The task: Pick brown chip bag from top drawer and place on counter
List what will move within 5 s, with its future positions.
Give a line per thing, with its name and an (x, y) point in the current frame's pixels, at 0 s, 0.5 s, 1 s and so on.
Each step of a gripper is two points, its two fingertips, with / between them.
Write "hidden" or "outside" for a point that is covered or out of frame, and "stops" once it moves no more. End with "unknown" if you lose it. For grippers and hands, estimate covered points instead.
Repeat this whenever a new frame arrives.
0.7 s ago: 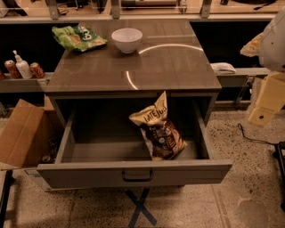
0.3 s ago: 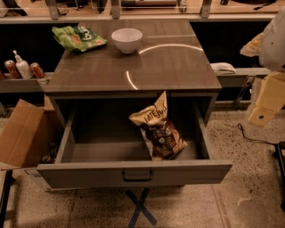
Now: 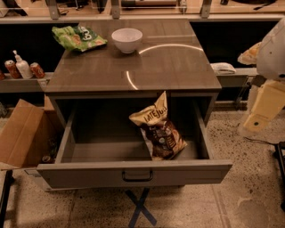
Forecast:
brown chip bag: (159, 130) (159, 130) (159, 130) (159, 130) (159, 130) (159, 130) (159, 130) (160, 129) (161, 129) (165, 126) (177, 119)
robot gripper: (243, 134)/(238, 60) (215, 153)/(221, 85) (198, 159)/(210, 97) (186, 157)/(202, 102) (174, 155)/(195, 106) (165, 150)/(186, 108) (156, 145)/(177, 110) (159, 139)/(174, 114) (162, 133)/(171, 118) (169, 127)/(174, 119) (184, 120)/(189, 113)

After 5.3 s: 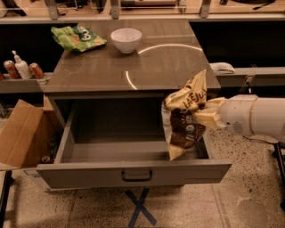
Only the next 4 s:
brown chip bag: (185, 114) (194, 98) (192, 79) (187, 49) (181, 40) (174, 42) (167, 44) (158, 55) (146, 61)
robot gripper: (195, 116)/(199, 109) (203, 99)/(207, 92) (202, 78)/(206, 71) (197, 44)/(201, 36) (189, 32)/(194, 24) (181, 32)/(186, 24) (173, 32)/(178, 24) (165, 42)/(184, 12) (163, 47)/(192, 5)

